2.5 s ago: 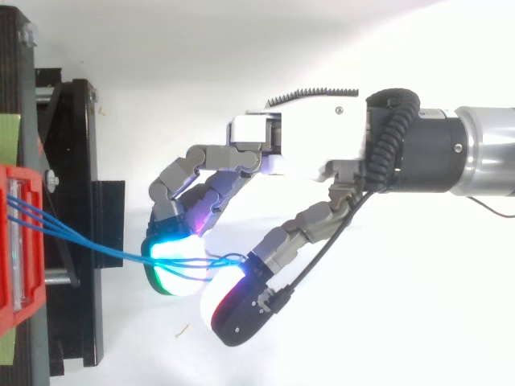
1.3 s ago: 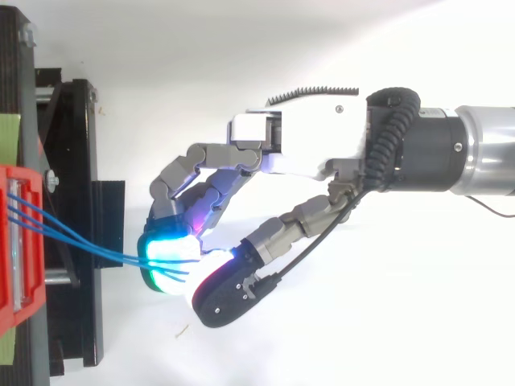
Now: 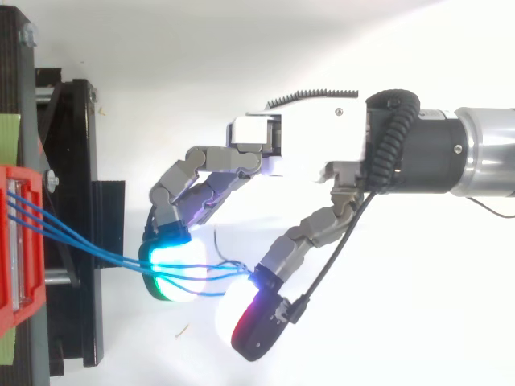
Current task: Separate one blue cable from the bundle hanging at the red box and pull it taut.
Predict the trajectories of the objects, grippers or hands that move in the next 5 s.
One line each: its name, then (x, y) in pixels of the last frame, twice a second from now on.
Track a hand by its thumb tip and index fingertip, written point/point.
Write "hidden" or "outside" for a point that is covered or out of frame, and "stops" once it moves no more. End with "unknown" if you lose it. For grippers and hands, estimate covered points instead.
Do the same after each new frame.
blue cable: (135, 261) (134, 259) (133, 257) (130, 256) (129, 257) (127, 258) (124, 254) (123, 252) (124, 253) (128, 255) (126, 257)
blue cable: (142, 269) (140, 266) (139, 264) (138, 264) (136, 267) (134, 270) (130, 268) (129, 266) (130, 266) (134, 272) (130, 273)
blue cable: (146, 272) (145, 268) (144, 269) (142, 271) (141, 272) (139, 272) (135, 269) (134, 268) (135, 268) (139, 274) (136, 280)
robot hand: (233, 344)/(177, 293) (218, 330)/(176, 289) (220, 329)/(178, 286) (210, 320)/(179, 285) (202, 314)/(178, 287) (203, 311)/(179, 289) (191, 294)/(179, 285) (190, 294)/(179, 283) (198, 305)/(179, 284) (214, 321)/(181, 285) (203, 311)/(176, 283)

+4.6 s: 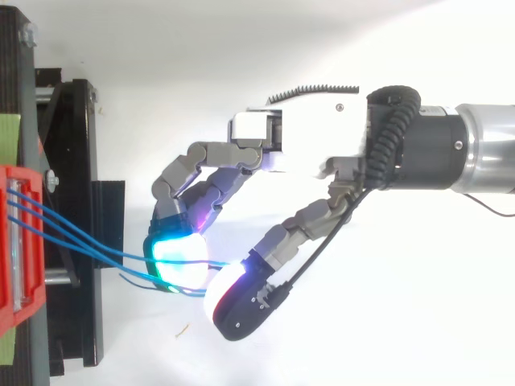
blue cable: (129, 256) (126, 257) (122, 254) (119, 253) (120, 259) (119, 259) (121, 263) (121, 259) (121, 260) (121, 259) (122, 246)
blue cable: (135, 273) (129, 273) (114, 253) (111, 256) (111, 258) (111, 260) (111, 261) (111, 257) (113, 253) (116, 252) (114, 247)
blue cable: (140, 276) (135, 281) (126, 275) (126, 278) (126, 282) (126, 283) (126, 284) (126, 282) (126, 282) (126, 278) (131, 268)
robot hand: (218, 324)/(181, 285) (199, 307)/(175, 283) (190, 296)/(170, 273) (182, 277)/(167, 275) (181, 290)/(163, 280) (174, 277)/(162, 281) (183, 289)/(165, 285) (189, 291)/(170, 283) (187, 295)/(170, 285) (188, 292)/(173, 283) (202, 279)/(187, 271)

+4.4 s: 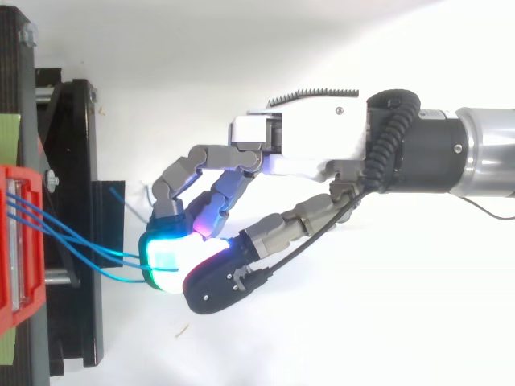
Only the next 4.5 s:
blue cable: (121, 261) (122, 249) (123, 236) (125, 224) (126, 221) (124, 228) stops
blue cable: (116, 253) (114, 248) (113, 242) (111, 236) (111, 237) (111, 241) stops
blue cable: (126, 280) (130, 270) (134, 261) (138, 251) (143, 252) (142, 264) stops
robot hand: (186, 295)/(170, 285) (199, 282)/(184, 273) (212, 268)/(198, 261) (225, 255)/(212, 249) (233, 257)/(220, 249) (232, 270)/(219, 257) stops

